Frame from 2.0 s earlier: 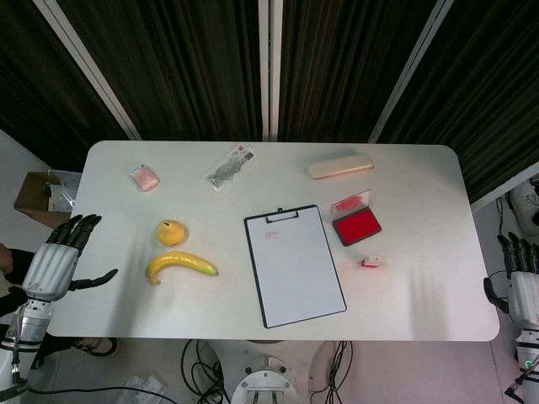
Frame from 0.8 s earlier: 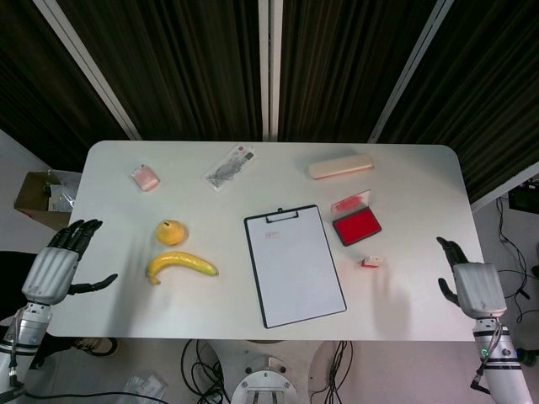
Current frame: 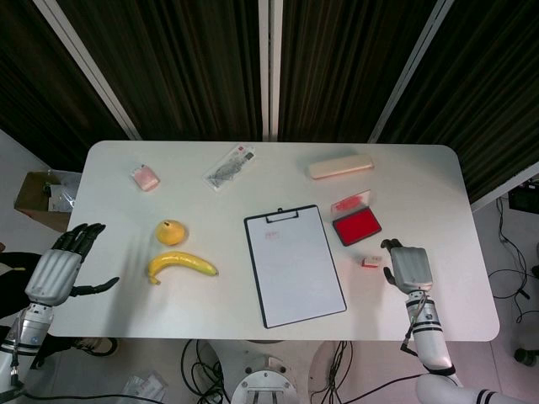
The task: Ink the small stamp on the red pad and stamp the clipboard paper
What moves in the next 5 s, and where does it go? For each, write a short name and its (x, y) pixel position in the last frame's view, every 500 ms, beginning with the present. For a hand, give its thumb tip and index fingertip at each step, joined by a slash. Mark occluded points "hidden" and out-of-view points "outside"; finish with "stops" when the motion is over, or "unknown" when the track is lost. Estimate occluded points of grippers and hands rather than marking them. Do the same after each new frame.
small white and red stamp: (371, 262) (371, 262) (371, 262) (371, 262) (373, 259) (382, 238) (374, 218) (357, 225) (356, 225) (357, 223) (344, 226)
left robot hand: (118, 279)/(105, 226) (116, 279)/(103, 226) (115, 279)/(101, 226) (114, 279)/(100, 227) (114, 279)/(99, 227) (112, 279)/(98, 226) (113, 279)/(99, 226) (113, 279)/(99, 228) (111, 279)/(98, 228) (112, 279)/(98, 227) (109, 278)/(94, 225)
right robot hand: (386, 268)/(382, 246) (373, 268)/(371, 252) (371, 267)/(368, 254) (369, 266)/(367, 256) (371, 263)/(369, 254) (380, 242)/(378, 233) (371, 222)/(369, 213) (355, 228)/(352, 220) (353, 229)/(351, 220) (354, 227)/(352, 218) (342, 230)/(339, 221)

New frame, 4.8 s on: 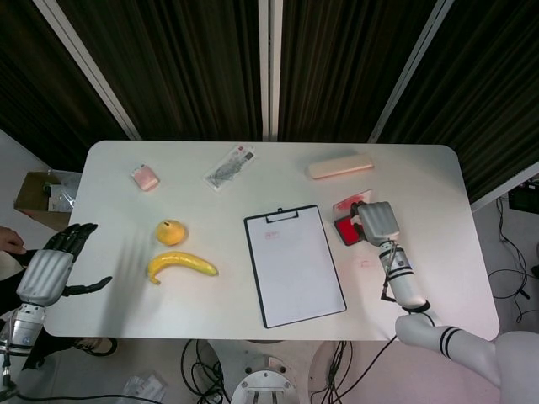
small white and red stamp: (358, 220) (324, 235) (295, 247) (282, 243) (279, 244) (276, 243) (275, 242) hidden hidden hidden (275, 220)
left robot hand: (111, 278)/(97, 225) (106, 279)/(90, 227) (101, 280)/(84, 228) (96, 281)/(80, 229) (94, 280)/(77, 228) (92, 280)/(75, 228) (91, 280)/(74, 228) (90, 280)/(73, 228) (89, 280)/(72, 228) (87, 280)/(69, 227) (92, 280)/(75, 227)
right robot hand: (355, 224)/(353, 215) (322, 239)/(319, 230) (293, 250)/(289, 241) (280, 247)/(276, 237) (276, 248)/(273, 238) (273, 247)/(270, 237) (272, 247)/(269, 237) (272, 247)/(269, 237) (272, 247)/(269, 237) (272, 247)/(268, 237) (273, 229)/(271, 219)

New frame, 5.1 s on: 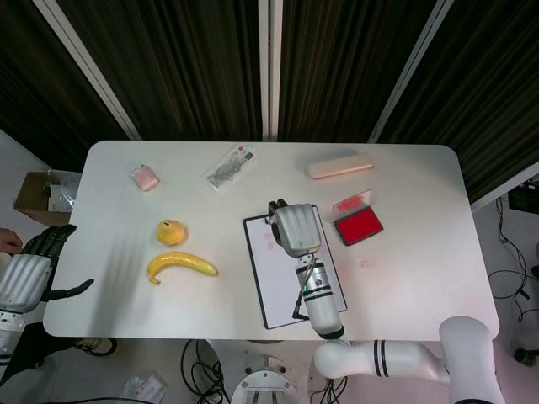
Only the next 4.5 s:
small white and red stamp: (275, 220) (375, 211) (372, 247) (370, 263) stops
left robot hand: (93, 280)/(77, 226) (108, 284)/(93, 230) (110, 284)/(96, 231) (110, 284)/(96, 231) (109, 284)/(95, 231) (109, 284)/(96, 231) (109, 283)/(95, 230) (106, 281)/(91, 228) (104, 279)/(88, 226) (101, 277)/(84, 222)
right robot hand: (274, 224)/(271, 215) (371, 215)/(369, 206) (371, 251)/(366, 242) (368, 268)/(363, 259) (367, 268)/(362, 260) (366, 268)/(361, 260) (367, 267)/(359, 251) (373, 258)/(364, 229) (413, 213)/(409, 167) (472, 269)/(475, 223)

